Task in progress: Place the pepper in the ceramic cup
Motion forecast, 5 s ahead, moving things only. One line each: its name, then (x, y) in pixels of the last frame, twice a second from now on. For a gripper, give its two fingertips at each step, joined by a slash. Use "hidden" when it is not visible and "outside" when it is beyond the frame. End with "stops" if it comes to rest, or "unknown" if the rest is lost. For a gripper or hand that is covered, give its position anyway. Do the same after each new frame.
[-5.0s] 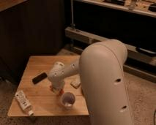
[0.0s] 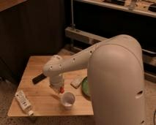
red pepper: (57, 89) (58, 89) (58, 89) (59, 90) (59, 90) (60, 90) (60, 91) (61, 91) (61, 91) stops
white ceramic cup: (68, 100) (69, 100) (69, 101) (69, 101) (69, 101) (70, 101) (70, 102) (70, 102) stops
robot's right gripper: (60, 91)/(58, 92) (60, 92)/(59, 93) (60, 93)/(59, 94) (60, 93)/(59, 95) (60, 94)/(59, 96) (60, 95)/(59, 96) (61, 95)/(60, 97) (62, 96)/(61, 97) (63, 95)/(62, 97) (64, 95)/(62, 96) (65, 95)/(64, 96)

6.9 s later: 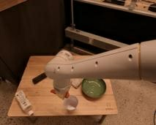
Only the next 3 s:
red pepper: (60, 94) (67, 94) (75, 95) (80, 97) (82, 97) stops
robot's right gripper: (65, 96)/(64, 97) (72, 96)/(71, 97) (78, 97)/(78, 98) (84, 101)/(83, 102) (86, 100)/(86, 101) (88, 99)/(88, 100) (87, 99)/(87, 100)

